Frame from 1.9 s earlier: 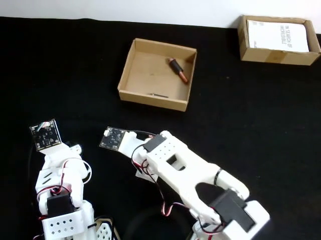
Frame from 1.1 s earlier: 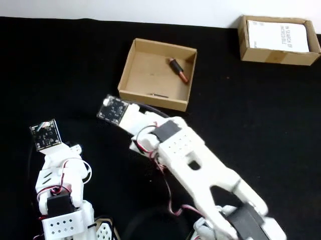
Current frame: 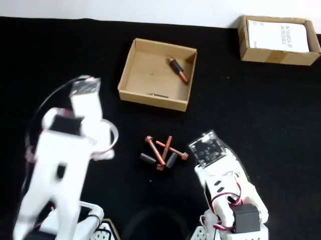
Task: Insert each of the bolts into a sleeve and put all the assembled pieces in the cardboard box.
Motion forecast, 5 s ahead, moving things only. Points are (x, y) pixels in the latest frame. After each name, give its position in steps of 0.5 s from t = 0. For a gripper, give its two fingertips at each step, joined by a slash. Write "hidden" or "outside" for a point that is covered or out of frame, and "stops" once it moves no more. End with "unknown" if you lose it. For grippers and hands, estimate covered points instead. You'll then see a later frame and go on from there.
black sleeve: hidden (219, 131) (218, 131) (218, 130) (218, 130) (220, 125) (208, 116) (193, 111) (185, 114) (185, 115) hidden
copper bolt: (155, 151) (155, 151) (155, 151) (155, 151) (154, 150) (146, 132) (155, 87) (158, 56) (158, 66) (179, 78) (193, 79)
black sleeve: (147, 158) (147, 158) (147, 158) (147, 158) (145, 165) stops
left gripper: (85, 140)/(98, 143) (131, 141)/(144, 141) (143, 137)/(159, 138) (144, 147)/(160, 147) (148, 148)/(157, 147) (143, 129)/(150, 129) (151, 83)/(159, 84) (153, 49)/(163, 51) (154, 53)/(166, 55) (176, 64)/(188, 66) (191, 64)/(202, 66)
right gripper: (203, 145)/(212, 142) (213, 137)/(223, 135) (213, 134)/(224, 133) (213, 134)/(224, 133) (213, 134)/(224, 133) (214, 128)/(226, 125) (200, 118)/(214, 116) (184, 112)/(199, 112) (176, 114)/(191, 114) stops

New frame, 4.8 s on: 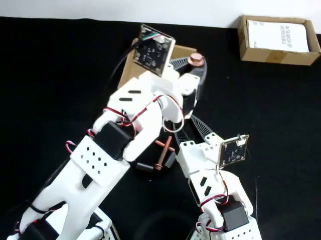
black sleeve: hidden hidden hidden hidden (185, 116) (198, 110) (194, 52) hidden hidden hidden hidden
copper bolt: (194, 75) (193, 84) (189, 95) (183, 114) (184, 119) (197, 115) (194, 55) hidden hidden hidden hidden
left gripper: (191, 60)/(203, 61) (190, 70)/(201, 72) (187, 83)/(197, 85) (180, 103)/(193, 108) (179, 114)/(205, 130) (149, 106)/(163, 113) (76, 116)/(79, 116) (89, 119)/(92, 119) (91, 121)/(94, 121) (92, 123)/(96, 123) (90, 125)/(93, 125)
right gripper: (175, 116)/(191, 116) (175, 116)/(191, 116) (175, 116)/(191, 116) (175, 116)/(191, 117) (176, 116)/(191, 116) (188, 110)/(204, 110) (185, 55)/(200, 53) (180, 72)/(187, 65) (172, 77)/(181, 68) (164, 80)/(174, 69) (153, 87)/(165, 74)

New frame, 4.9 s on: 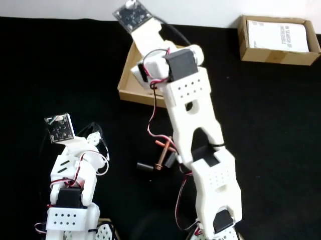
black sleeve: (145, 167) (145, 167) hidden hidden hidden hidden (223, 143) (241, 147) (272, 154) (272, 153) (270, 150)
left gripper: (92, 123)/(96, 123) (81, 133)/(84, 133) (74, 136)/(78, 136) (67, 140)/(71, 139) (64, 139)/(68, 139) (65, 140)/(69, 140) (82, 140)/(86, 140) (106, 137)/(109, 142) (134, 133)/(134, 145) (164, 140)/(159, 151) (174, 143)/(169, 154)
right gripper: (155, 75)/(167, 62) (145, 135)/(157, 122) (145, 152)/(154, 139) (144, 169)/(151, 157) (144, 168)/(149, 159) (154, 135)/(161, 128) (196, 140)/(210, 137) (232, 146)/(248, 146) (264, 151)/(278, 155) (264, 150)/(278, 154) (262, 146)/(276, 150)

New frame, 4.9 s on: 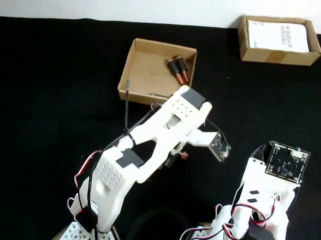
black sleeve: (271, 151) (267, 150) (265, 150) hidden hidden hidden (269, 148) (268, 143) (240, 135) (215, 141) (190, 148)
copper bolt: (173, 151) (173, 149) (177, 142) (178, 137) (178, 137) hidden hidden hidden (181, 58) (164, 90) (148, 121)
left gripper: (174, 142)/(169, 154) (174, 144)/(170, 152) (176, 139)/(174, 146) (175, 133)/(174, 140) (176, 133)/(175, 140) (179, 134)/(178, 142) (184, 133)/(183, 140) (193, 106)/(195, 112) (178, 50)/(187, 56) (159, 78)/(169, 82) (140, 106)/(151, 109)
right gripper: (263, 146)/(277, 151) (259, 145)/(273, 149) (258, 146)/(272, 149) (258, 147)/(272, 150) (257, 148)/(271, 151) (257, 149)/(271, 151) (260, 144)/(274, 148) (260, 137)/(275, 145) (232, 130)/(246, 137) (206, 139)/(221, 142) (181, 148)/(196, 146)

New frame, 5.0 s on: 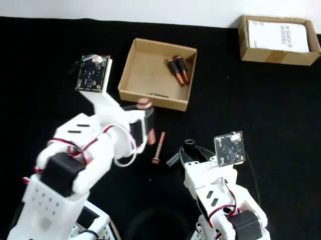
black sleeve: (190, 148) (190, 143) (191, 139) (190, 138) (190, 137) (188, 135) (188, 134) (188, 134) (187, 134) (188, 131) (194, 109)
copper bolt: (148, 121) (164, 117) (180, 113) (186, 110) (188, 108) (186, 107) (185, 107) (186, 109) (187, 123) (188, 133) (194, 112)
left gripper: (140, 106)/(151, 109) (156, 103)/(167, 105) (173, 100)/(184, 102) (179, 96)/(191, 99) (181, 94)/(193, 97) (180, 93)/(192, 96) (179, 93)/(190, 96) (179, 96)/(191, 98) (181, 113)/(192, 117) (166, 135)/(178, 141) (123, 146)/(130, 148)
right gripper: (181, 148)/(196, 146) (182, 143)/(196, 142) (182, 139)/(197, 137) (182, 138)/(196, 136) (181, 137)/(196, 135) (179, 135)/(194, 132) (179, 134)/(194, 131) (179, 134)/(194, 131) (179, 134)/(194, 131) (180, 130)/(195, 127) (184, 107)/(201, 105)

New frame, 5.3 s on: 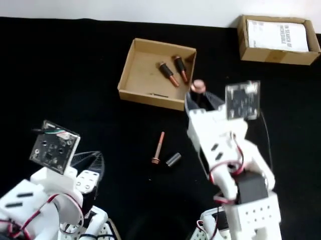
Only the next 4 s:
black sleeve: (166, 71) (155, 80) (149, 87) stops
copper bolt: (169, 74) (159, 83) (153, 88) stops
black sleeve: (198, 96) hidden hidden hidden (157, 82) stops
copper bolt: (198, 100) hidden hidden hidden (161, 83) stops
left gripper: (97, 152)/(101, 153) (93, 147)/(97, 148) (88, 145)/(93, 146) stops
right gripper: (187, 94)/(205, 91) (183, 76)/(195, 70) (177, 77)/(184, 70) (168, 84)/(175, 75) (165, 78)/(176, 67) (163, 72)/(177, 60) (172, 128)/(180, 114) (174, 164)/(180, 151) (166, 159)/(175, 152)

